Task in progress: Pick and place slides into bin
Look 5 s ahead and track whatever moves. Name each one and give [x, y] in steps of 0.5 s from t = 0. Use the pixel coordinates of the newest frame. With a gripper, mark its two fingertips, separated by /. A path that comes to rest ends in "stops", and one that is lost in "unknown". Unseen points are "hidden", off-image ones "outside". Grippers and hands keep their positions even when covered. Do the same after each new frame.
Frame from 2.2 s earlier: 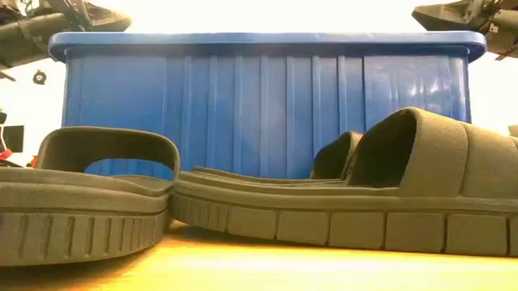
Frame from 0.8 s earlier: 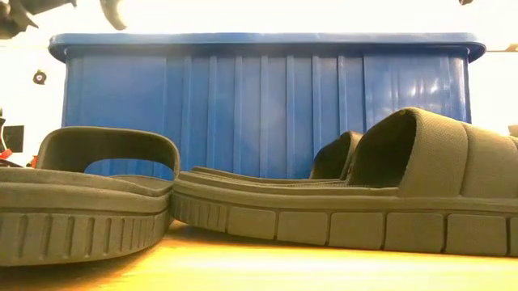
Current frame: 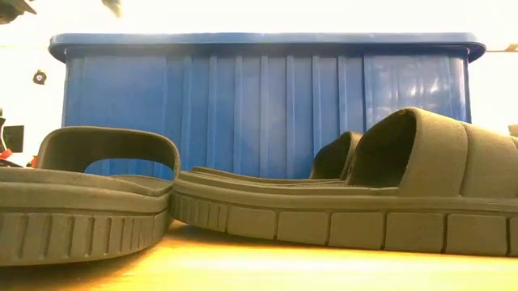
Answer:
left gripper: [119, 17]/[36, 13] [121, 19]/[37, 14] [126, 24]/[42, 17] [132, 29]/[47, 21] [134, 32]/[48, 22] [134, 31]/[47, 21] [135, 31]/[47, 22] [135, 32]/[48, 24] stops
right gripper: outside outside outside outside outside outside outside outside [368, 28]/[508, 47] [354, 23]/[469, 26] [337, 15]/[421, 0]

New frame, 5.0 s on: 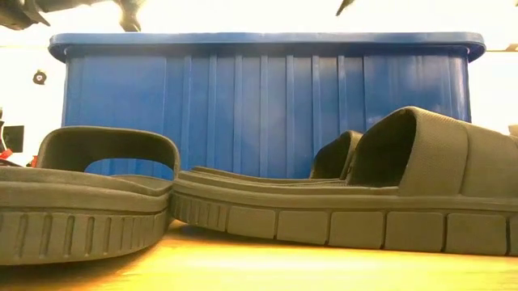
dark slide sandal: hidden hidden [482, 8] hidden [303, 3] [312, 8] [333, 31] hidden hidden hidden hidden
right gripper: [337, 15]/[421, 0] outside outside outside outside outside [325, 39]/[338, 39] [322, 52]/[335, 52] [317, 74]/[330, 74] [310, 91]/[323, 91] [308, 104]/[321, 104]

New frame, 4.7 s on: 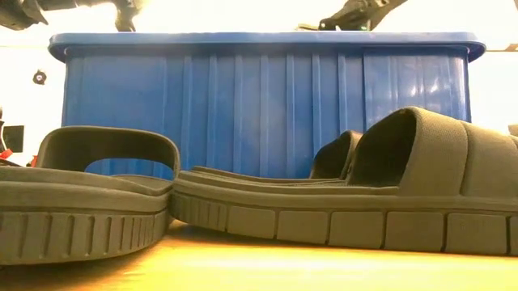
left gripper: [134, 35]/[48, 24] [131, 36]/[47, 24] [131, 36]/[47, 24] [131, 36]/[47, 24] [131, 36]/[47, 24] [132, 36]/[47, 24] [133, 35]/[47, 24] [134, 35]/[48, 24] [138, 34]/[50, 26] [158, 21]/[72, 16] outside
right gripper: [308, 97]/[321, 97] [308, 109]/[321, 109] [310, 116]/[325, 116] [310, 121]/[329, 121] [302, 118]/[337, 118] [299, 110]/[340, 110] [299, 99]/[340, 99] [309, 81]/[350, 81] [315, 44]/[355, 46] outside [365, 6]/[373, 8]

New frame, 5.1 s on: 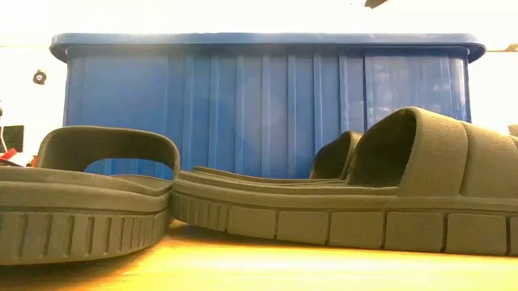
dark slide sandal: [328, 179] [328, 179] [328, 179] [328, 179] [328, 179] [328, 179] [330, 179] [332, 179] [334, 179] [349, 145] [357, 41]
dark slide sandal: [376, 188] [376, 188] [376, 188] [376, 188] [376, 188] [376, 188] [376, 188] [376, 188] [376, 188] [385, 188] [387, 188]
left gripper: outside outside outside [344, 24]/[356, 0] [336, 95]/[361, 65] [330, 152]/[366, 117] [335, 155]/[374, 119] [340, 157]/[383, 121] [352, 157]/[394, 120] [379, 109]/[410, 100] outside
right gripper: [365, 6]/[373, 8] [386, 2]/[392, 2] outside outside outside outside outside outside outside outside outside

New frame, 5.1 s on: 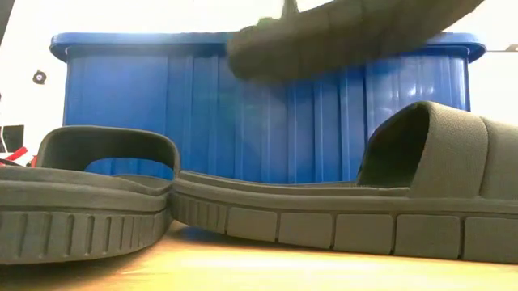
dark slide sandal: [358, 18] [286, 3] hidden hidden hidden hidden hidden [239, 0] [240, 0] [241, 0] [259, 0]

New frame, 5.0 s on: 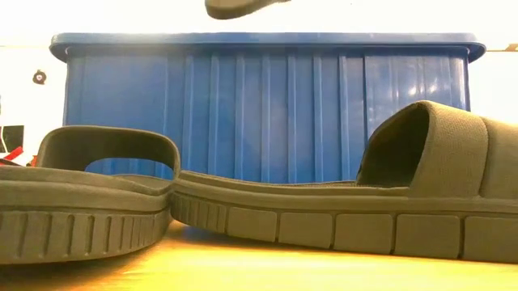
dark slide sandal: [259, 0] [282, 5] [299, 20] [314, 50] hidden hidden hidden hidden hidden hidden hidden
right gripper: outside outside outside [317, 44]/[329, 46] [314, 73]/[325, 73] [310, 88]/[321, 88] [305, 104]/[317, 104] [300, 117]/[313, 117] [297, 120]/[314, 120] [294, 120]/[317, 120] [291, 120]/[319, 120]

